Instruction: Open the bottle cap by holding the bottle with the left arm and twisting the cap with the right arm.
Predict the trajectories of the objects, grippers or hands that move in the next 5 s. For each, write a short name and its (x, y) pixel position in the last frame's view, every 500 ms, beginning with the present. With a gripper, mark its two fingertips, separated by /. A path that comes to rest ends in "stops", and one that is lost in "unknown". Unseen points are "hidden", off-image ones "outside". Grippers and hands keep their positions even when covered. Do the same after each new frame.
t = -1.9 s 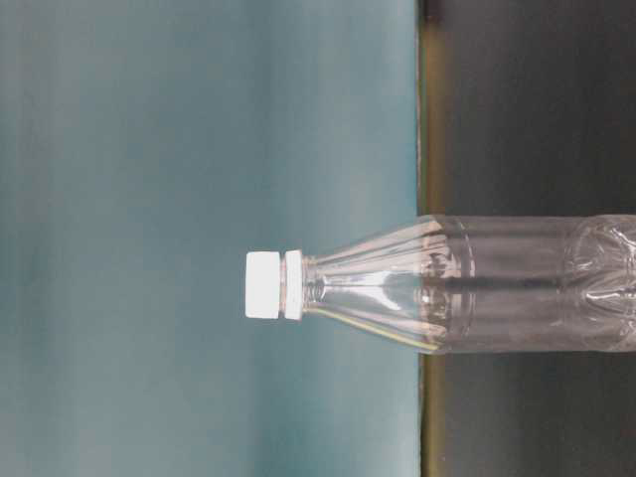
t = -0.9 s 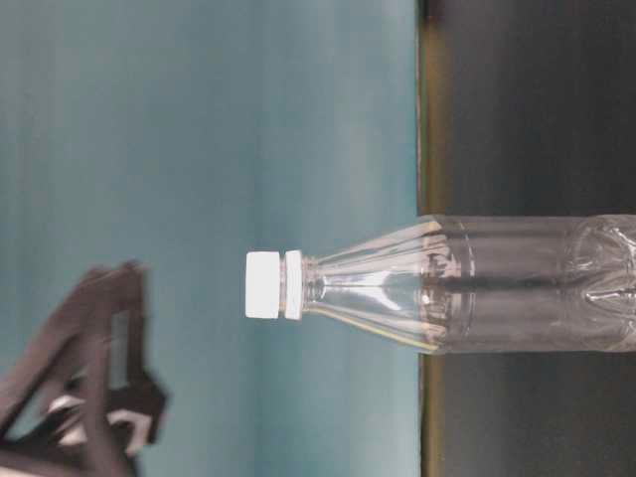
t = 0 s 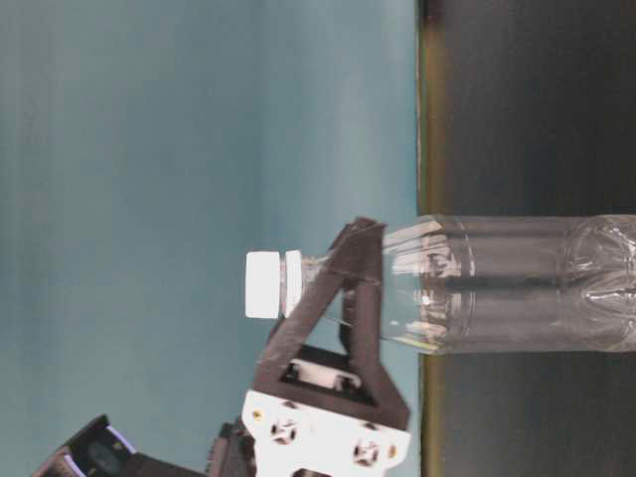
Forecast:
clear plastic bottle: (477, 284) (475, 294) (477, 281) (477, 295) (477, 299) (477, 296) (477, 290) stops
white bottle cap: (262, 285) (262, 307) (262, 280) (261, 295) (262, 300) (263, 294) (263, 287) (262, 278) (262, 278) (263, 278) (265, 287)
left gripper: outside outside outside outside outside outside outside (129, 291)/(168, 246) (219, 318)/(242, 239) (266, 313)/(283, 237) (280, 313)/(286, 261)
right gripper: (371, 220)/(354, 228) (492, 214)/(450, 219) (512, 189)/(474, 204) (600, 237)/(549, 250) (634, 258)/(581, 268) (634, 257)/(581, 264) (634, 254)/(580, 260) (634, 250)/(578, 256) (634, 251)/(580, 256) (634, 255)/(584, 258) (634, 260)/(594, 263)

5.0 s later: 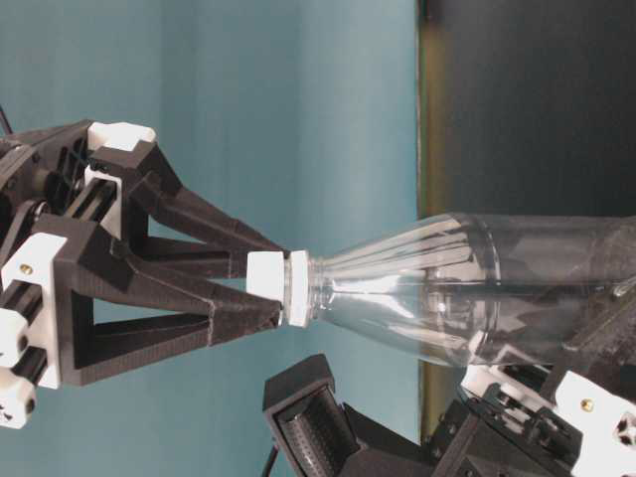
clear plastic bottle: (479, 288) (478, 284) (476, 269) (477, 276) stops
white bottle cap: (265, 287) (264, 279) (261, 248) (263, 262) (263, 271) stops
left gripper: (280, 314)/(286, 261) (282, 289)/(278, 261) (282, 230)/(271, 264) (286, 241)/(269, 281) (286, 252)/(267, 302) (226, 270)/(196, 335) (115, 342)/(153, 249) (246, 329)/(264, 219) (266, 318)/(280, 219) (269, 303)/(278, 235) (271, 288)/(276, 251)

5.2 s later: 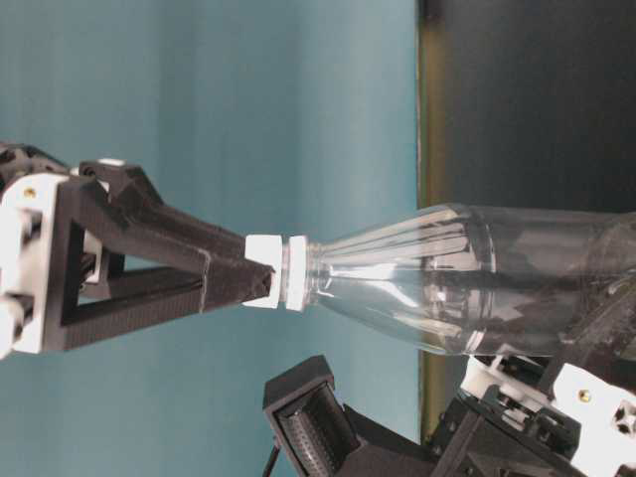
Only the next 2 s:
left gripper: (272, 281)/(275, 258) (275, 264)/(269, 276) (278, 246)/(262, 294) (284, 242)/(267, 297) (289, 238)/(270, 299)

